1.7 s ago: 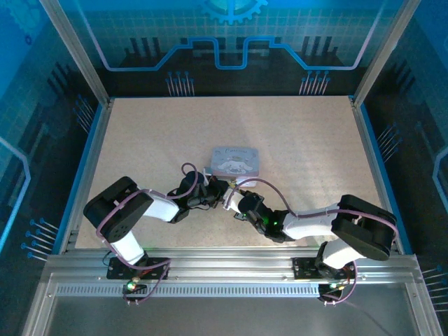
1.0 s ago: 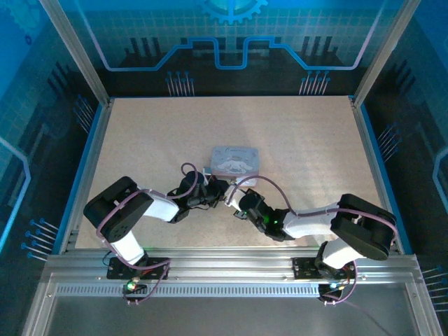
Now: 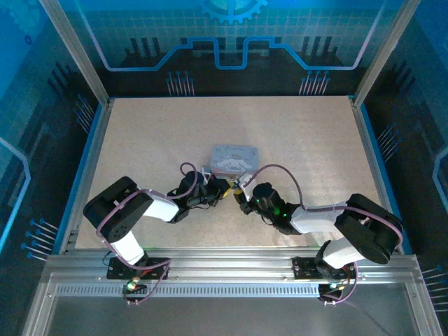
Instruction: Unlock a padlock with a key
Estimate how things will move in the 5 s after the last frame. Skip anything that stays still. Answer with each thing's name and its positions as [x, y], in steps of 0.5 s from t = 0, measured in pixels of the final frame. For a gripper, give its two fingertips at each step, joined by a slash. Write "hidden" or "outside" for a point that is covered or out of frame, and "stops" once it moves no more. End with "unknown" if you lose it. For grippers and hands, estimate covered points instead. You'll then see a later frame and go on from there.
small silver key: hidden hidden hidden hidden hidden hidden hidden [237, 194] [237, 195] [230, 194] [227, 194]
robot's left gripper: [230, 182]/[230, 182] [231, 183]/[231, 182] [230, 183]/[230, 183] [230, 184]/[230, 183] [229, 183]/[230, 183] [229, 185]/[229, 185] [227, 189]/[230, 185] [218, 187]/[225, 179] [200, 187]/[211, 180] [192, 189]/[205, 182] [187, 179]/[203, 170]
robot's right gripper: [238, 189]/[240, 187] [240, 190]/[249, 182] [237, 197]/[244, 187] [237, 192]/[240, 188] [237, 190]/[237, 190] [236, 192]/[236, 192] [236, 196]/[236, 196] [237, 199]/[237, 199] [237, 197]/[237, 197] [235, 196]/[238, 196] [238, 194]/[245, 194]

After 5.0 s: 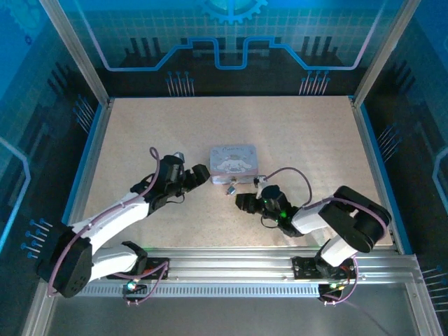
robot's left gripper: [187, 179]/[203, 170] [198, 170]/[213, 163] [200, 172]/[213, 167] [203, 178]/[216, 173] stops
robot's right gripper: [238, 194]/[245, 194] [237, 185]/[251, 187] [239, 175]/[253, 177] [239, 183]/[253, 182] [237, 188]/[248, 186] [234, 186]/[242, 185] [233, 186]/[239, 184] [233, 185]/[238, 184] [235, 185]/[239, 184] [238, 185]/[238, 185] [240, 185]/[241, 185]

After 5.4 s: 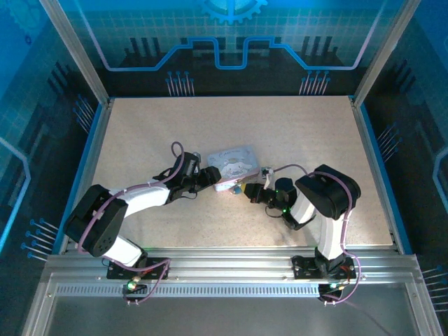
small blue padlock: [237, 189] [243, 188] [249, 196] [256, 205] [262, 215] [259, 222] [256, 223] stops
small silver key: [232, 192] [237, 191] [245, 201] [252, 211] [258, 222] [257, 229] stops
robot's left gripper: [203, 179]/[216, 173] [202, 181]/[216, 174] [193, 183]/[211, 176] [181, 183]/[201, 177] [179, 185]/[199, 178] [178, 186]/[199, 179] [178, 186]/[199, 179] [178, 186]/[199, 179] [176, 184]/[196, 177] [157, 174]/[180, 166] [141, 155]/[165, 147]
robot's right gripper: [244, 184]/[244, 184] [250, 183]/[251, 183] [255, 183]/[255, 183] [261, 194]/[262, 194] [265, 209]/[265, 209] [262, 217]/[262, 217] [257, 216]/[257, 216] [255, 216]/[258, 216] [255, 209]/[261, 209] [259, 185]/[273, 184] [288, 160]/[312, 163]

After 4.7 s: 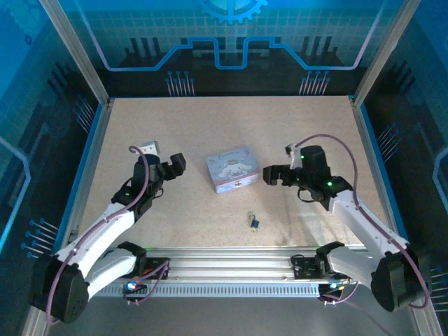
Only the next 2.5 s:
robot's left gripper: [149, 161]/[173, 154] [138, 152]/[163, 145] [136, 153]/[161, 149] [136, 154]/[160, 151] [144, 158]/[167, 157] [144, 155]/[167, 154]
robot's right gripper: [268, 169]/[290, 169] [295, 160]/[319, 162] [303, 153]/[327, 156] [300, 155]/[324, 155] [294, 159]/[318, 158] [291, 154]/[314, 151]

